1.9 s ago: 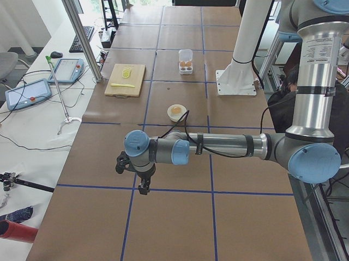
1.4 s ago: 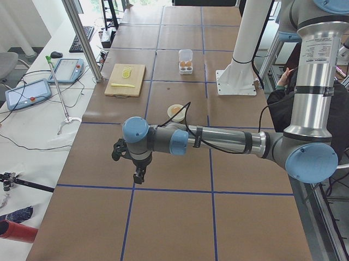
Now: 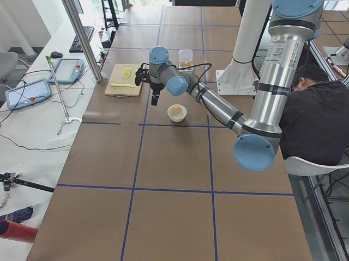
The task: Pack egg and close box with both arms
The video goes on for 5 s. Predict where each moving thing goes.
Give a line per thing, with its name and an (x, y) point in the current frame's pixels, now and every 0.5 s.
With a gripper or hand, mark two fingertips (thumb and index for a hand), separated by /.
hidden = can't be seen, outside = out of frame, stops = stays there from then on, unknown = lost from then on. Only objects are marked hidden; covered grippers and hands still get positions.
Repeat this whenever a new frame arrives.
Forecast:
person's hand: outside outside (298, 79)/(302, 73) (298, 78)/(301, 73) (296, 77)/(300, 72) (295, 77)/(299, 72) (294, 75)/(297, 70) (294, 73)/(295, 68) (293, 73)/(292, 69) (291, 74)/(290, 70) (293, 74)/(294, 70)
robot's left gripper: (155, 105)/(158, 92) (172, 107)/(171, 96) (176, 111)/(174, 102) (174, 113)/(173, 104) (175, 115)/(174, 106) (178, 115)/(176, 107) (179, 117)/(178, 108) (179, 117)/(178, 109) (179, 119)/(178, 111) stops

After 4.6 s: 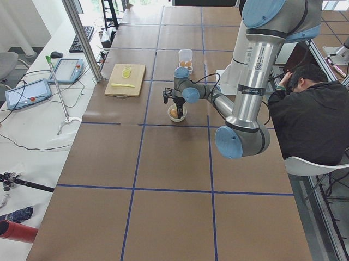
brown egg: (174, 113) (173, 113) (173, 114) (173, 114) (172, 114) (172, 114) (171, 114) (171, 113) (171, 113) (172, 99) (173, 85)
person's hand: (291, 74)/(290, 71) (293, 74)/(295, 70) (295, 73)/(299, 69) (293, 74)/(295, 70) (291, 75)/(290, 71) (292, 75)/(294, 70) (293, 76)/(296, 70) outside outside outside outside
robot's left gripper: (179, 119)/(178, 112) (179, 117)/(178, 113) (178, 116)/(178, 114) (178, 119)/(177, 112) (177, 120)/(175, 112) (174, 119)/(173, 112) (173, 120)/(171, 113) (172, 120)/(171, 113) (173, 118)/(172, 111) (176, 114)/(174, 107) (175, 96)/(174, 89)

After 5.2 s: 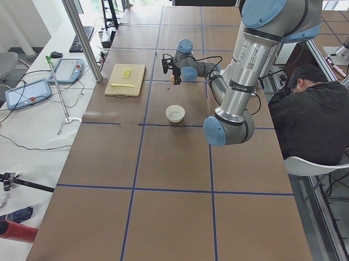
brown egg: (173, 79) (177, 73) (181, 67) (183, 64) (182, 64) (182, 65) hidden hidden hidden hidden (182, 65)
robot's left gripper: (175, 85)/(174, 77) (186, 70)/(184, 62) (188, 67)/(187, 59) (188, 66)/(186, 59) (188, 69)/(187, 58) (188, 67)/(187, 55) (179, 67)/(178, 55) (167, 72)/(167, 60) (148, 79)/(150, 67) (139, 93)/(142, 80) (137, 99)/(142, 86)
robot's right gripper: (172, 2)/outside (172, 2)/outside (172, 2)/outside (172, 3)/outside (172, 3)/outside (171, 3)/outside (170, 5)/(171, 2) (169, 17)/(170, 15) (175, 31)/(176, 30) (182, 43)/(182, 43) (186, 53)/(186, 53)

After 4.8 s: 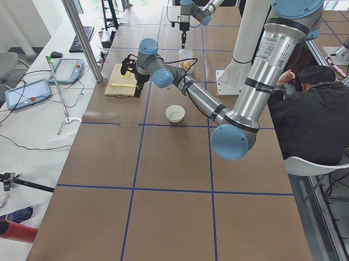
person's hand: (294, 77)/(291, 70) outside outside outside outside outside outside (299, 82)/(302, 75) (300, 79)/(303, 72) stops
robot's left gripper: (137, 97)/(141, 85) (138, 100)/(142, 88) (138, 101)/(142, 88) (140, 108)/(144, 96) (130, 128)/(137, 115) (117, 160)/(129, 147) (128, 183)/(142, 170) (136, 200)/(149, 185) (143, 186)/(154, 169) (145, 187)/(155, 169) (143, 190)/(153, 171)
robot's right gripper: (185, 50)/(185, 50) (186, 56)/(186, 56) (186, 59)/(186, 59) (180, 51)/(180, 50) (168, 32)/(169, 30) (166, 17)/(165, 12) (174, 5)/(172, 0) (177, 6)/(177, 1) (179, 6)/(178, 1) (180, 2)/outside (182, 2)/outside

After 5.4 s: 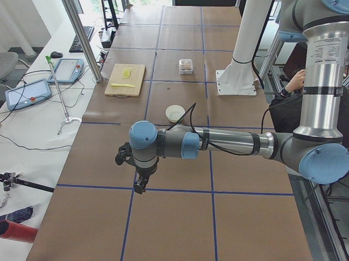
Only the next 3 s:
robot's left gripper: (143, 190)/(153, 172) (144, 190)/(153, 172) (144, 189)/(151, 169) (142, 186)/(148, 167) (143, 189)/(148, 169) (146, 190)/(151, 171) (146, 189)/(151, 170)

